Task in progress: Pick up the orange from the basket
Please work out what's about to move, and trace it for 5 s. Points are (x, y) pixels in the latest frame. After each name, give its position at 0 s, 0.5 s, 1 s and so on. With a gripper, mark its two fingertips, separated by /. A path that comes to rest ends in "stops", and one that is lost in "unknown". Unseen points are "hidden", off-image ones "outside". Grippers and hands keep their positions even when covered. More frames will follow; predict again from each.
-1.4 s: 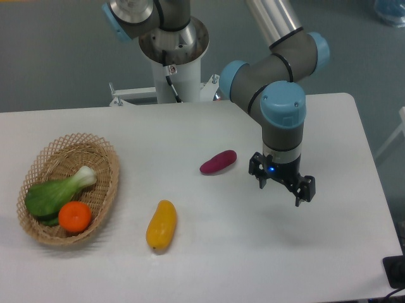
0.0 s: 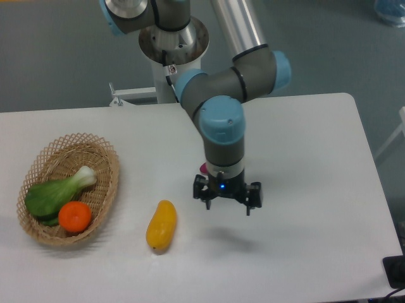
orange: (75, 217) (75, 217) (75, 217) (75, 217) (75, 217) (75, 217) (76, 217) (75, 217) (74, 215) (86, 216) (174, 213)
gripper: (251, 211)/(214, 206) (188, 218)/(150, 218) (132, 215)/(92, 216) (115, 215)/(77, 214) (102, 213)/(65, 211) (93, 212)/(57, 209) (94, 213)/(59, 210) (91, 215)/(65, 213) (84, 213)/(62, 211) (92, 213)/(68, 211) (170, 217)/(146, 218)

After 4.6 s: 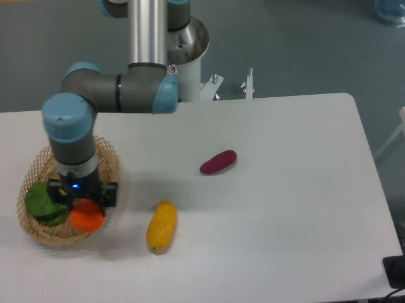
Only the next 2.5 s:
orange: (87, 217) (185, 212) (260, 203) (278, 196) (281, 193) (283, 191)
gripper: (98, 214)/(74, 213) (184, 217)/(159, 218) (285, 199)/(261, 197) (290, 198)/(270, 194) (294, 198)/(274, 191) (295, 194)/(276, 185)

